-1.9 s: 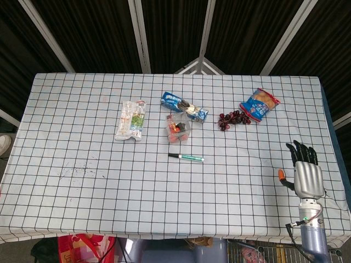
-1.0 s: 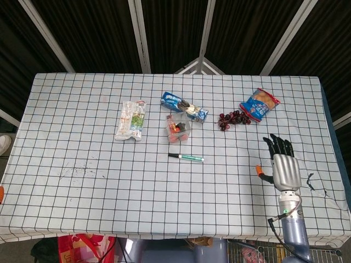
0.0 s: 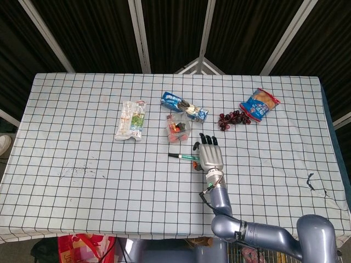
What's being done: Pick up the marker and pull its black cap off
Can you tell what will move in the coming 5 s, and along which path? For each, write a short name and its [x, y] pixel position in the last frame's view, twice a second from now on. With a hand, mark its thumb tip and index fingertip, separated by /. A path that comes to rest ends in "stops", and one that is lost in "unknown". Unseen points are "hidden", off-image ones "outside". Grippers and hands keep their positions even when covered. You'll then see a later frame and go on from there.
right robot hand: [194, 162]/[194, 149] [195, 163]/[195, 156] [195, 164]/[197, 158] [196, 164]/[198, 160] [196, 165]/[198, 158] [196, 164]/[198, 158] [195, 165]/[197, 160] stops

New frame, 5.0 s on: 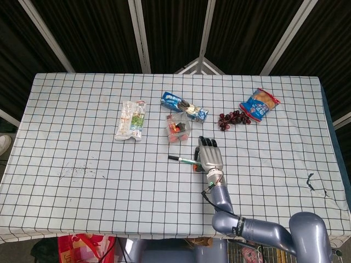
green and white marker: [189, 161] [189, 161] [188, 161] [187, 160] [194, 159] [192, 161] [170, 159] [156, 161] [151, 162] [147, 163] [145, 164]
black marker cap: [173, 158] [173, 157] [173, 156] [171, 156] [177, 154] [172, 159] [148, 157] [132, 160] [127, 161] [124, 163] [122, 165]
left robot hand: outside outside outside outside [2, 187]/[0, 158] [33, 178]/[26, 148] [65, 173]/[66, 149] [89, 169]/[92, 149] [101, 170]/[105, 152] [109, 170]/[114, 153] [113, 169]/[117, 155]
right robot hand: [194, 165]/[196, 160] [194, 165]/[196, 160] [193, 165]/[195, 160] [192, 164]/[194, 159] [200, 163]/[201, 158] [199, 165]/[200, 159] [176, 163]/[178, 156] [162, 164]/[163, 157] [157, 165]/[158, 159] [154, 166]/[155, 160] [152, 167]/[153, 161]

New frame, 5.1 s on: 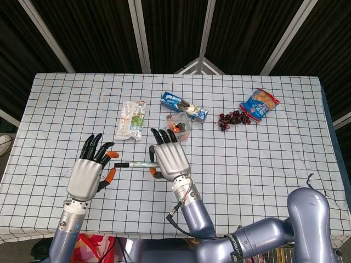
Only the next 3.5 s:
green and white marker: [145, 164] [145, 164] [146, 165] [147, 165] [152, 164] [171, 162] [177, 160] [179, 162]
black marker cap: [122, 165] [122, 165] [123, 165] [122, 166] [116, 166] [109, 169] [118, 165] [121, 164]
left robot hand: [114, 169]/[118, 156] [119, 168]/[122, 159] [121, 169]/[123, 162] [119, 169]/[122, 163] [112, 169]/[114, 162] [99, 169]/[101, 154] [89, 169]/[88, 141] [32, 176]/[19, 145]
right robot hand: [151, 168]/[152, 162] [152, 168]/[153, 162] [153, 168]/[154, 162] [154, 168]/[155, 162] [159, 167]/[160, 161] [177, 166]/[178, 161] [191, 170]/[193, 143] [244, 164]/[252, 128]

